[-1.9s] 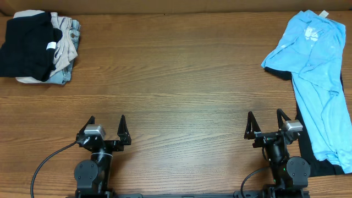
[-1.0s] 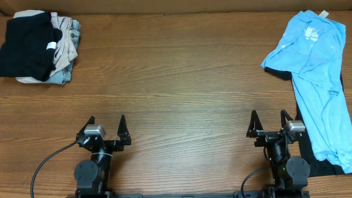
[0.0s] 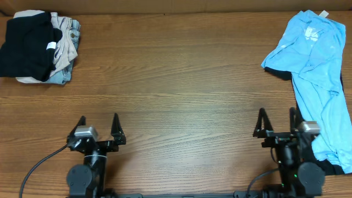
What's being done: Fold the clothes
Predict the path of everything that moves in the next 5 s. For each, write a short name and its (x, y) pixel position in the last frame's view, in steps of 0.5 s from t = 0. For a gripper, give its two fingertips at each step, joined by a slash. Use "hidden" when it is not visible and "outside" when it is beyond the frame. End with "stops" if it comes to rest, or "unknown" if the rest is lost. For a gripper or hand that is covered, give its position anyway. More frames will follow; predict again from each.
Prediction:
light blue t-shirt: (317, 83) (317, 83) (317, 83) (317, 83) (317, 83) (317, 83) (317, 83) (313, 83) (245, 106) (208, 134) (208, 134)
robot's left gripper: (85, 117)/(116, 114) (77, 114)/(110, 110) (88, 84)/(121, 85) (108, 85)/(133, 87) (109, 83)/(133, 86) (109, 82)/(133, 85) (109, 82)/(133, 85) (108, 80)/(132, 82) (74, 72)/(102, 68) (60, 74)/(86, 69) (147, 59)/(167, 76)
robot's right gripper: (258, 110)/(289, 109) (270, 94)/(304, 96) (267, 50)/(300, 54) (264, 32)/(290, 37) (260, 55)/(276, 59) (265, 61)/(270, 63) (269, 57)/(269, 57) (238, 54)/(238, 54) (134, 112)/(134, 112) (131, 126)/(146, 115) (240, 44)/(264, 54)

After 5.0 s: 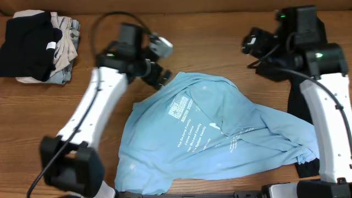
light blue t-shirt: (208, 134) (208, 134) (188, 126) (168, 119) (156, 114) stops
robot's left gripper: (147, 59)/(167, 76) (172, 71)/(188, 88) (167, 68)/(186, 82) (111, 72)/(134, 73) (85, 74)/(110, 72) (144, 69)/(164, 77) (155, 87)/(168, 96) (155, 97)/(165, 104) (155, 98)/(162, 103) (152, 94)/(160, 100) (159, 96)/(159, 96)
robot's right gripper: (240, 44)/(264, 54) (255, 49)/(279, 60) (254, 51)/(279, 63) (251, 58)/(275, 69) (248, 64)/(271, 75) (252, 78)/(275, 90) (256, 78)/(278, 91) (256, 76)/(278, 89) (256, 75)/(278, 87) stops

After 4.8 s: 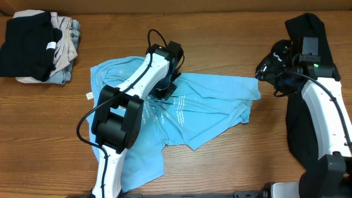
light blue t-shirt: (156, 114) (156, 113) (156, 111) (156, 109) (159, 102) (162, 92) (161, 110) (161, 144) (168, 111) (171, 94) (169, 101)
robot's left gripper: (158, 96)/(159, 97) (156, 70)/(156, 70) (151, 42)/(151, 42) (141, 40)/(141, 40) (101, 16)/(102, 16) (82, 13)/(82, 13) (18, 28)/(19, 28) outside outside/(0, 32) (85, 9)/(85, 9) (97, 56)/(97, 56)
robot's right gripper: (256, 74)/(278, 86) (257, 77)/(274, 86) (249, 92)/(263, 99) (255, 95)/(255, 95) (270, 70)/(270, 70) (278, 69)/(279, 69) (332, 89)/(332, 89) outside (329, 59)/(329, 59) (269, 33)/(270, 33) (260, 63)/(260, 63)

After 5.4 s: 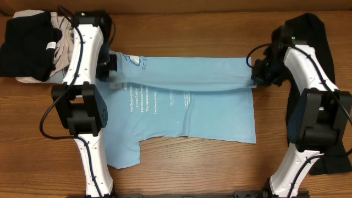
light blue t-shirt: (168, 103) (167, 103) (167, 103) (167, 103) (167, 103) (167, 103) (167, 103) (167, 102) (168, 100) (168, 99) (168, 92)
robot's left gripper: (103, 81)/(104, 81) (94, 93)/(120, 93) (82, 61)/(114, 56) (90, 124)/(118, 112) (105, 162)/(122, 143) (113, 169)/(128, 153) (122, 166)/(125, 162) (125, 149)/(125, 149) (117, 137)/(117, 137) (114, 132)/(114, 132) (96, 114)/(97, 114)
robot's right gripper: (255, 84)/(256, 84) (247, 80)/(262, 86) (268, 74)/(289, 81) (259, 116)/(277, 125) (256, 114)/(273, 123) (254, 112)/(272, 121) (254, 111)/(272, 120) (255, 113)/(269, 120) (247, 131)/(259, 139) (249, 139)/(253, 143) (255, 140)/(255, 140)

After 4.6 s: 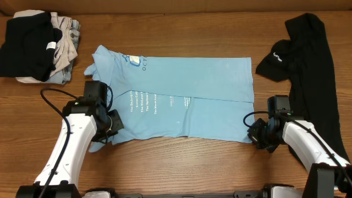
light blue t-shirt: (168, 98) (169, 91) (169, 83) (171, 80) (172, 79) (172, 79) (172, 80) (175, 86) (183, 87) (172, 87) (167, 86)
robot's left gripper: (113, 131)/(114, 131) (94, 112)/(95, 112) (94, 76)/(94, 76) (102, 45)/(102, 45) (106, 54)/(128, 48) (102, 72)/(127, 67) (105, 87)/(130, 82) (99, 93)/(124, 87) (90, 94)/(116, 90) (89, 92)/(116, 88) (90, 91)/(116, 87)
robot's right gripper: (250, 139)/(252, 141) (257, 134)/(257, 134) (258, 100)/(258, 100) (257, 76)/(257, 76) (242, 74)/(262, 83) (240, 84)/(258, 87) (248, 84)/(251, 85) (257, 100)/(257, 100) (263, 83)/(263, 83) (216, 80)/(216, 80) (182, 87)/(197, 87)

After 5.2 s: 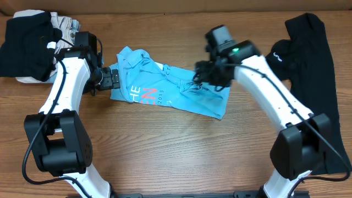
robot's right gripper: (195, 81)/(213, 82) (218, 94)/(229, 99) (217, 91)/(221, 92) (212, 83)/(212, 83) (172, 73)/(188, 74) (183, 88)/(197, 90) (180, 96)/(194, 97) (185, 94)/(186, 94) (171, 87)/(171, 87) (153, 104)/(167, 103) (171, 70)/(185, 70)

